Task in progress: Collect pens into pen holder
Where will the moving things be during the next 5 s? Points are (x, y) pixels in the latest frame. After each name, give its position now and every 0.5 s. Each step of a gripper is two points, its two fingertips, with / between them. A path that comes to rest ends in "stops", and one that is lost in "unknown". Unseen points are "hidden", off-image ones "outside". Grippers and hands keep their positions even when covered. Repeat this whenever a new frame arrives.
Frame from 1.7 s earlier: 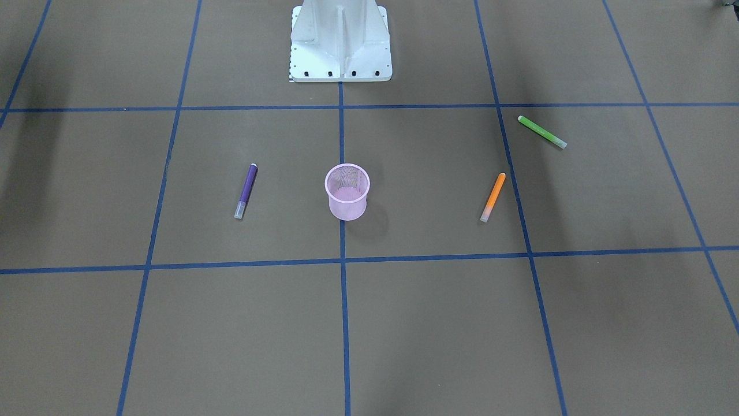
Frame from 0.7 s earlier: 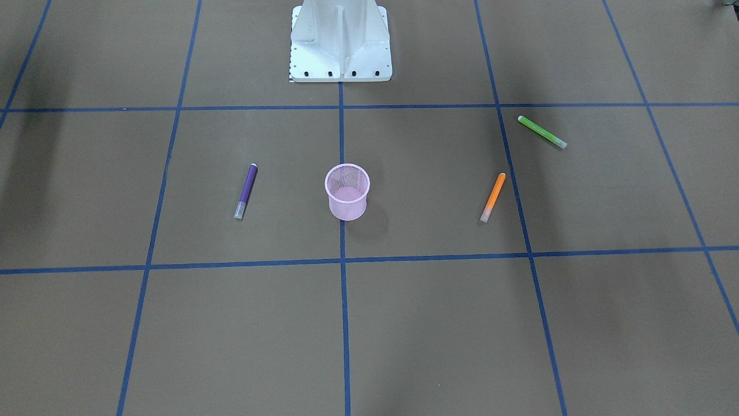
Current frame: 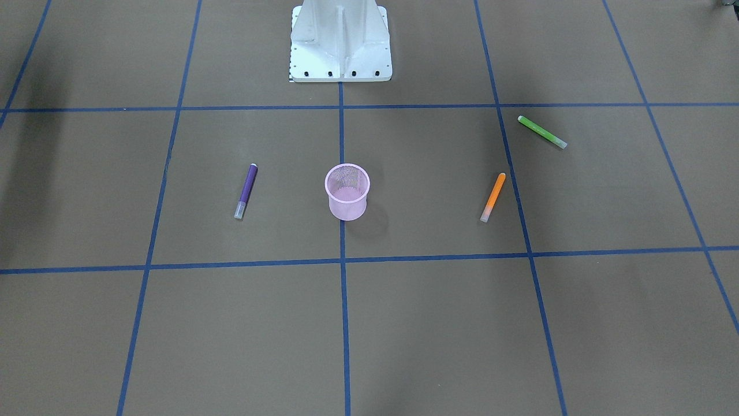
robot's left gripper: outside (718, 143)/(696, 155) (625, 130)/(602, 148) (574, 127)/(550, 145) (565, 127)/(542, 145) (565, 129)/(543, 148) (566, 133)/(546, 149) (562, 138)/(549, 148) (559, 140)/(551, 147) (556, 142)/(552, 145) (553, 138)/(549, 140)

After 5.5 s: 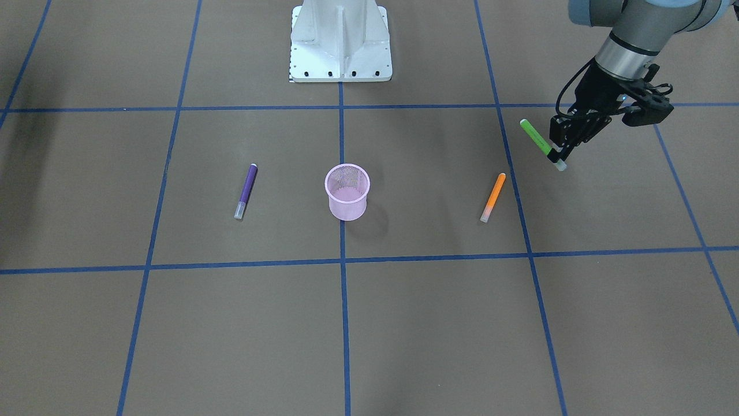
green pen: (543, 144) (505, 155) (467, 166) (430, 176) (410, 187) (391, 198) (372, 208) stops
robot's left gripper: (555, 162)/(550, 163) (511, 182)/(503, 180) (471, 193)/(461, 190) (443, 191)/(433, 188) (418, 206)/(409, 202) (387, 222)/(378, 218) (377, 221)/(369, 217) stops

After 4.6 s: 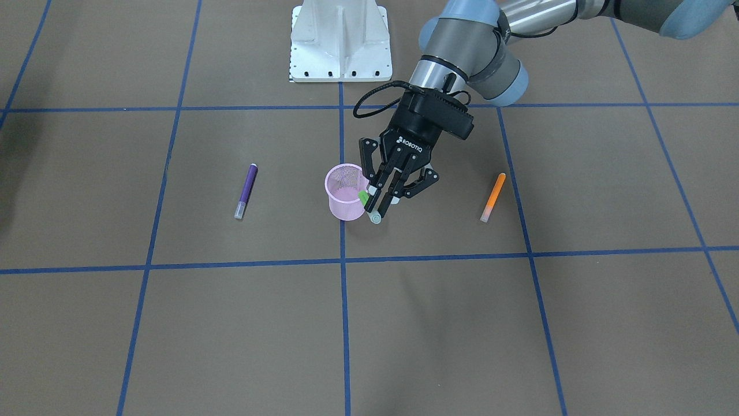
green pen: (369, 207) (369, 207) (369, 207) (361, 199) (351, 190) stops
yellow pen: hidden hidden hidden hidden hidden hidden hidden hidden hidden (84, 167) (175, 165)
robot's left gripper: (376, 218)/(367, 214) (377, 218)/(368, 214) (377, 218)/(368, 214) (375, 217)/(366, 213) (355, 200)/(347, 196) (348, 192)/(340, 188) (351, 200)/(343, 197) (351, 201)/(333, 193) (378, 185)/(335, 164) (459, 202)/(414, 191) (505, 210)/(460, 198)
robot's right gripper: outside outside outside outside outside outside outside outside outside (102, 178)/(93, 180) (230, 168)/(221, 170)

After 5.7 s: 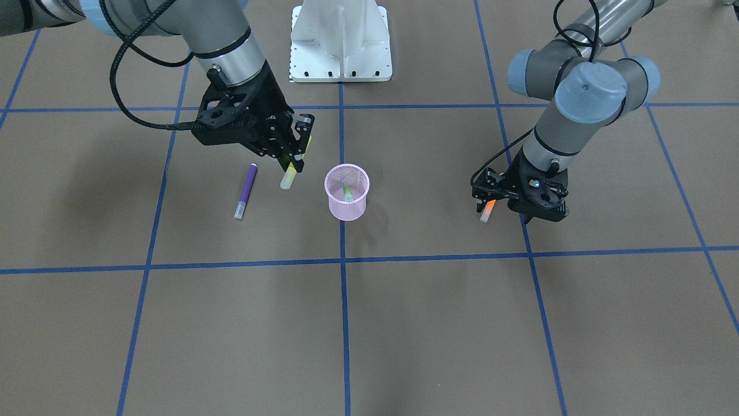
yellow pen: (296, 163) (313, 170) (329, 177) (331, 175) (333, 174) (335, 173) (335, 174) (333, 176) (332, 178) (331, 180) (337, 184)
orange pen: (493, 198) (493, 198) (493, 198) (493, 198) (493, 198) (493, 198) (493, 196) (491, 188) (489, 181) (487, 175) (485, 176)
robot's left gripper: (521, 222)/(479, 211) (523, 231)/(482, 220) (521, 231)/(480, 221) (509, 226)/(470, 215) (509, 222)/(474, 212) (511, 216)/(479, 208) (505, 209)/(475, 201) (499, 207)/(475, 200) (492, 199)/(486, 198) (489, 178)/(482, 176) (494, 180)/(487, 178)
robot's right gripper: (303, 170)/(294, 171) (332, 182)/(323, 184) (337, 182)/(328, 185) (341, 178)/(333, 182) (343, 177)/(335, 181) (343, 177)/(335, 181) (343, 177)/(335, 181) (342, 178)/(334, 181) (342, 178)/(334, 181) (339, 186)/(330, 190) (344, 190)/(336, 193)

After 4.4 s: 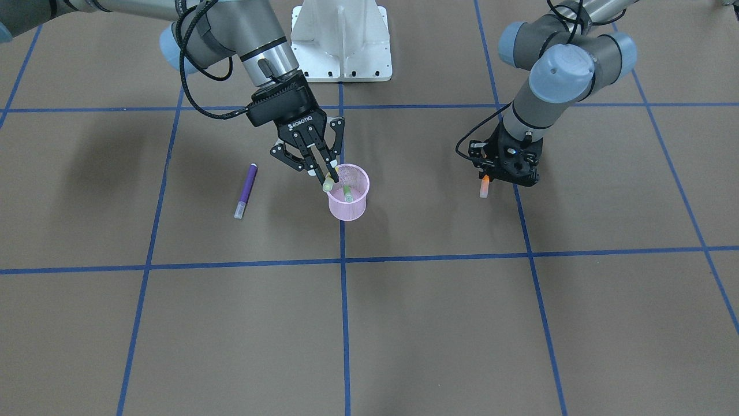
yellow pen: (330, 179) (336, 184) (342, 188) (347, 193) stops
orange pen: (487, 174) (485, 176) (484, 178) (482, 179) (450, 180) (417, 181) (397, 171) (379, 162) stops
robot's left gripper: (488, 180)/(481, 178) (494, 179)/(486, 177) (496, 181)/(488, 179) (484, 185)/(476, 183) (451, 189)/(443, 186) (420, 191)/(411, 187) (385, 176)/(378, 170) stops
robot's right gripper: (339, 183)/(331, 187) (343, 191)/(335, 194) (349, 187)/(336, 192) (372, 169)/(329, 188) (332, 189)/(288, 201) (266, 208)/(223, 207) (251, 212)/(210, 206) (256, 207)/(218, 201) (260, 201)/(227, 196) (258, 200)/(233, 197) (255, 200)/(236, 198)

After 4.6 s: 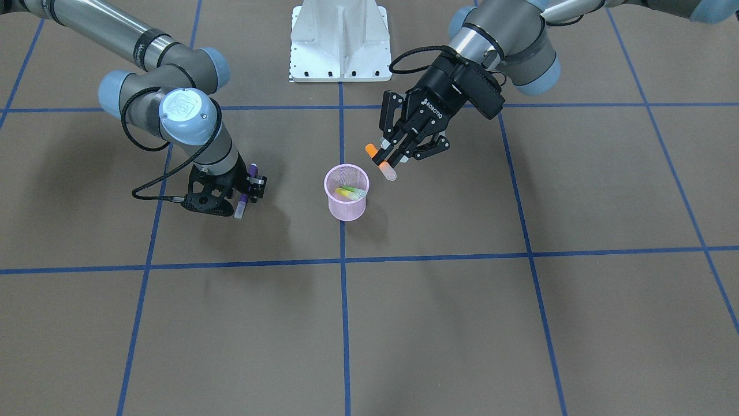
orange pen: (381, 162) (379, 163) (378, 164) (373, 168) (360, 179) (352, 188) (352, 193) (345, 192) stops
purple pen: (246, 192) (245, 191) (244, 189) (244, 190) (245, 197) (243, 205) (236, 213) (236, 222) (246, 221) (266, 212) (287, 202)
robot's left gripper: (382, 172)/(375, 166) (382, 172)/(375, 166) (383, 173)/(375, 167) (373, 177)/(366, 172) (356, 188)/(349, 183) (356, 202)/(349, 197) (354, 201)/(347, 197) (354, 200)/(346, 194) (360, 196)/(332, 178) (382, 185)/(342, 164) (485, 203)/(435, 186)
robot's right gripper: (257, 200)/(233, 197) (254, 200)/(236, 198) (249, 199)/(242, 198) (249, 198)/(242, 197) (254, 205)/(246, 205) (252, 213)/(243, 213) (243, 223)/(234, 224) (248, 230)/(239, 233) (245, 234)/(234, 237) (261, 227)/(251, 231) (299, 207)/(289, 211)

